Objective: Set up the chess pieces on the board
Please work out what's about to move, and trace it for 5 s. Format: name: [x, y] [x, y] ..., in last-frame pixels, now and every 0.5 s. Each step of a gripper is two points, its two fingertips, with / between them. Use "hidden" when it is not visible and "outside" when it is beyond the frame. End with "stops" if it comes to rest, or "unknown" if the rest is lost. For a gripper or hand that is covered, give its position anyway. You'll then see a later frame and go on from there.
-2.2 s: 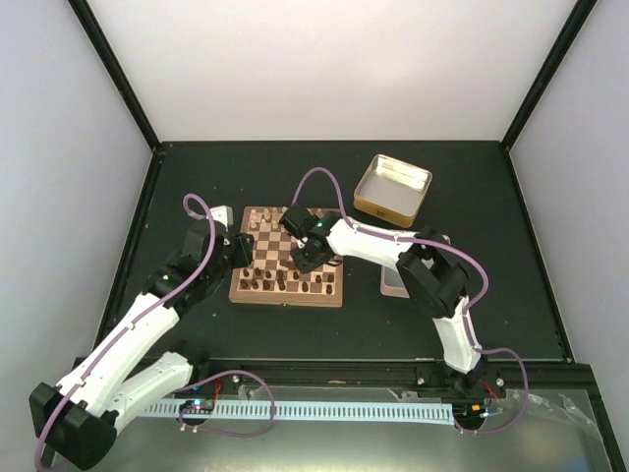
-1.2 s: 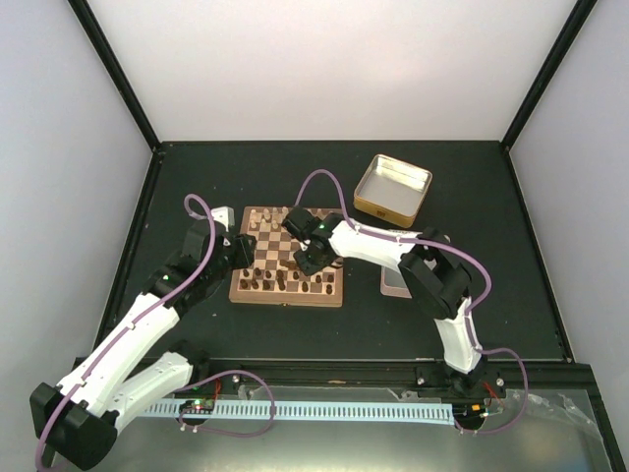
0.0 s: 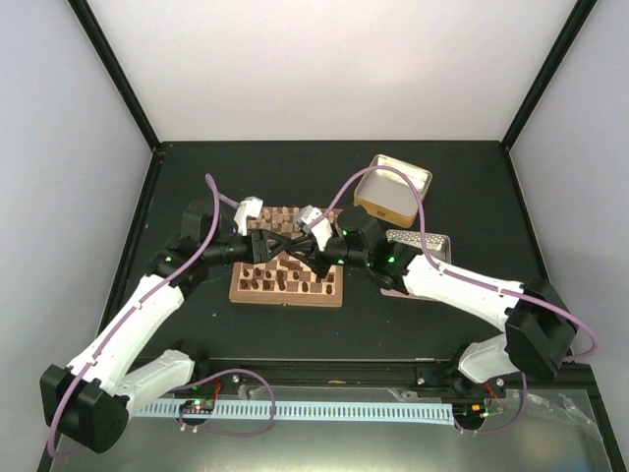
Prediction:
dark chess pawn: [289, 246] [290, 247] [288, 257] [295, 275] [297, 275] hidden hidden hidden hidden hidden hidden
robot's left gripper: [282, 241]/[290, 241] [287, 243]/[289, 243] [283, 243]/[285, 244] [289, 271]/[291, 271] [288, 279]/[291, 279] [289, 281]/[292, 281] [289, 278]/[297, 278] [284, 254]/[297, 255] [229, 232]/[250, 230] [221, 244]/[240, 240] [224, 246]/[243, 242]
robot's right gripper: [287, 250]/[290, 246] [288, 256]/[291, 250] [310, 261]/[326, 247] [325, 252]/[345, 244] [328, 253]/[348, 246] [330, 252]/[351, 244] [331, 252]/[351, 245] [325, 255]/[345, 247] [290, 254]/[308, 246] [286, 268]/[301, 260] [289, 267]/[301, 260]

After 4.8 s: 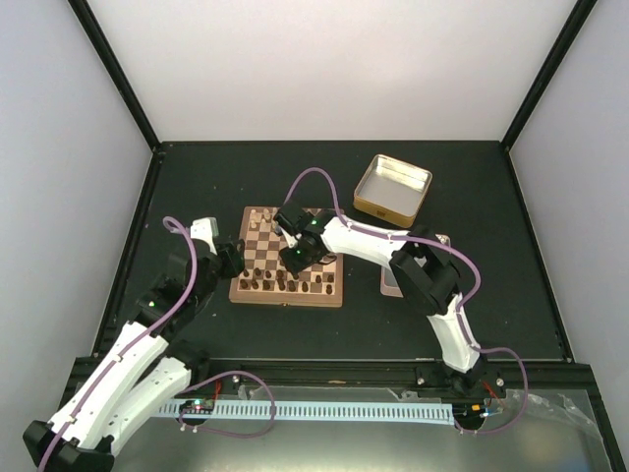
tall dark chess piece: hidden hidden hidden hidden hidden [296, 251] [295, 252] [294, 254] [298, 253] [309, 247] [311, 248]
robot's left gripper: [223, 246]/[242, 242] [225, 246]/[244, 242] [225, 247]/[244, 243] [227, 247]/[246, 243] [241, 250]/[261, 248] [273, 258]/[287, 264] [285, 259]/[294, 264] [285, 258]/[288, 259] [285, 256]/[287, 257] [295, 254]/[296, 255] [298, 259]/[299, 261]
robot's right gripper: [288, 269]/[301, 262] [295, 261]/[304, 257] [295, 259]/[306, 255] [300, 257]/[305, 255] [297, 241]/[302, 241] [296, 243]/[299, 246] [288, 248]/[290, 252] [288, 248]/[290, 253] [294, 236]/[305, 252] [315, 236]/[319, 239] [314, 243]/[315, 243]

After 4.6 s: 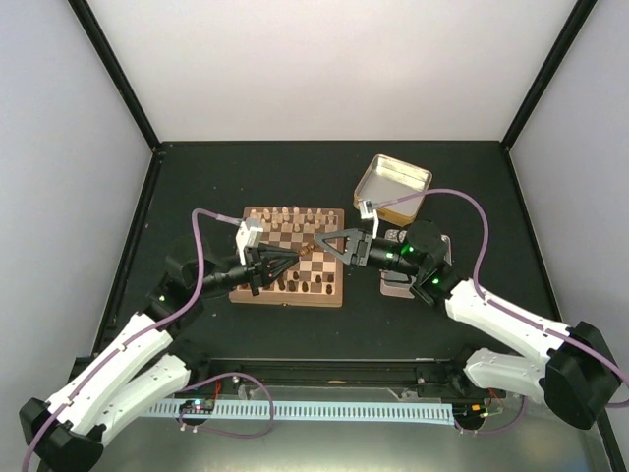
dark chess pawn: [303, 251] [303, 252] [303, 253] hidden hidden hidden hidden hidden hidden hidden [287, 258]
tall dark chess piece: [311, 246] [311, 249] [314, 253] [322, 265] hidden hidden hidden hidden [356, 260] [351, 259] [350, 256]
robot's left gripper: [296, 255]/[297, 257] [298, 258]/[299, 260] [289, 247]/[291, 249] [254, 235]/[257, 235] [251, 238]/[254, 238] [270, 253]/[272, 254] [313, 280]/[315, 281] [315, 288]/[317, 289] [303, 273]/[306, 275] [288, 255]/[291, 256] [283, 253]/[293, 256]
robot's right gripper: [316, 238]/[319, 239] [314, 243]/[314, 243] [318, 237]/[319, 237] [320, 265]/[322, 264] [313, 274]/[315, 273] [315, 257]/[317, 256] [380, 248]/[382, 248] [388, 252]/[390, 253] [351, 257]/[354, 257] [348, 254]/[350, 254] [348, 253]/[350, 252]

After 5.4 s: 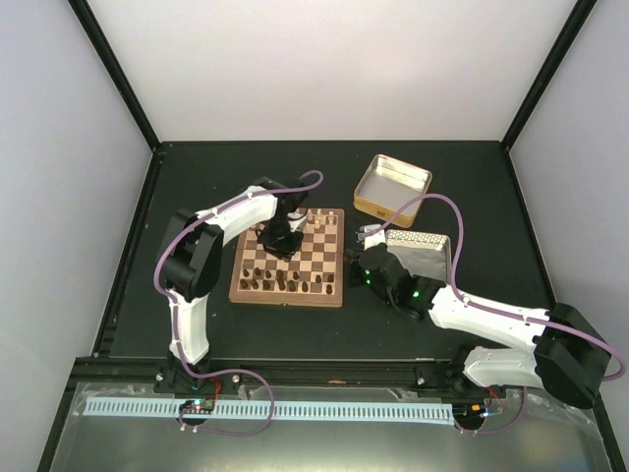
dark chess pawn: [287, 258] hidden hidden [306, 274] stops
tall dark chess piece: [350, 256] [350, 256] [348, 256] [348, 256] [349, 255] [339, 264] [321, 281] [313, 284] hidden hidden hidden
robot's left gripper: [282, 258]/[289, 261] [285, 253]/[288, 254] [293, 253]/[296, 255] [304, 271]/[308, 273] [303, 275]/[309, 278] [306, 266]/[315, 270] [272, 238]/[284, 241] [245, 242]/[260, 242] stops
robot's right gripper: [348, 253]/[350, 252] [346, 253]/[349, 253] [344, 253]/[347, 252] [345, 253]/[347, 252] [347, 252]/[349, 251] [344, 253]/[347, 252] [319, 279]/[321, 278] [309, 284]/[311, 282] [309, 283]/[311, 282] [310, 285]/[314, 282] [308, 284]/[316, 278]

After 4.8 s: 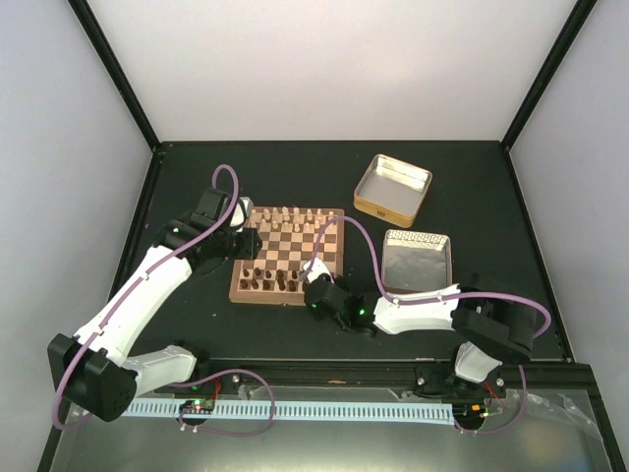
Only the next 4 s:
robot's left gripper: [246, 245]/[261, 245] [244, 243]/[259, 243] [239, 241]/[256, 241] [239, 241]/[256, 241] [238, 241]/[255, 240] [235, 239]/[253, 239] [203, 236]/[233, 236] [142, 245]/[185, 241] [120, 254]/[165, 249]
robot's right gripper: [309, 286]/[316, 281] [309, 270]/[322, 264] [327, 296]/[336, 293] [332, 295]/[337, 293] [331, 295]/[336, 294] [330, 293]/[335, 292] [354, 268]/[373, 265] [437, 237]/[479, 237] [463, 236]/[508, 239]

